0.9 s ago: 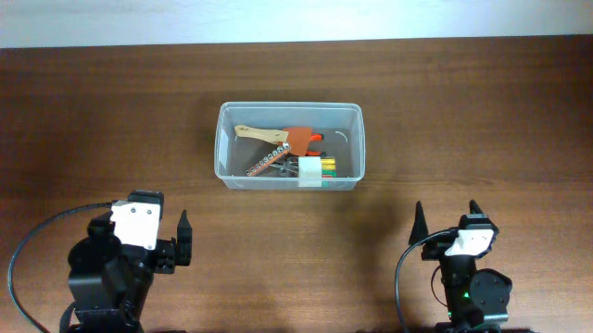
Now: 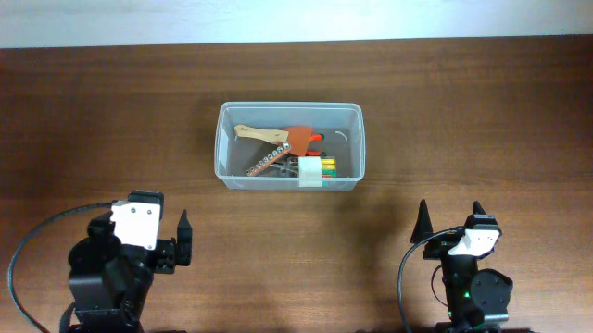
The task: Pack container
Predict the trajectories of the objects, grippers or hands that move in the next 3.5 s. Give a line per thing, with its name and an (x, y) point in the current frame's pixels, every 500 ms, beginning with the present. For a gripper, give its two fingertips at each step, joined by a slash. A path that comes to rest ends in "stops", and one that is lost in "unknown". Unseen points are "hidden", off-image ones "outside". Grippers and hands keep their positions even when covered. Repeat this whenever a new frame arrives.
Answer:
robot's left gripper: (126, 208)/(184, 213) (145, 215)/(202, 229) (162, 202)/(216, 216) (166, 207)/(216, 215) (156, 210)/(206, 211) stops

